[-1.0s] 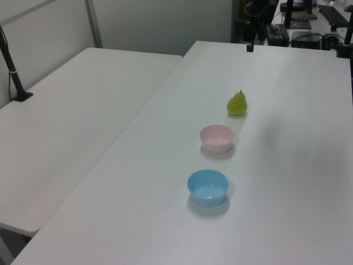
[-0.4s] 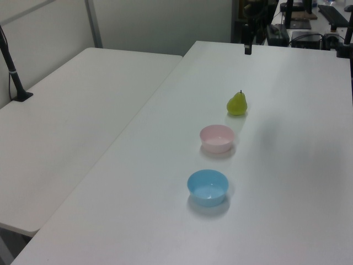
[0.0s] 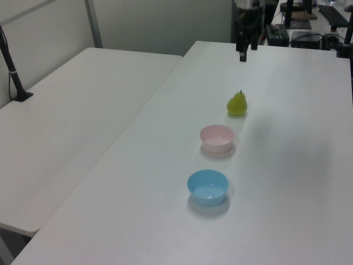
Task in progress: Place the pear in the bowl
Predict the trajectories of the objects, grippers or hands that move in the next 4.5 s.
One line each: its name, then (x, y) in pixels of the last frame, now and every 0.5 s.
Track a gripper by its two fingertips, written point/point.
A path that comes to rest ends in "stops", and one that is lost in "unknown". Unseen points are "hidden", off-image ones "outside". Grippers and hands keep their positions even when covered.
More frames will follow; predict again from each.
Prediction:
green pear: (237, 104) (237, 104) (238, 104) (237, 103) (234, 80) (222, 93) (215, 125) (215, 135) stops
gripper: (253, 51)/(243, 62) (244, 84)/(237, 97) (241, 95)/(235, 109) (239, 100)/(235, 111) (236, 79)/(231, 88) (225, 94)/(219, 104) (218, 123)/(213, 135) (216, 126)/(209, 142) (216, 107)/(208, 123) (238, 69)/(229, 82)

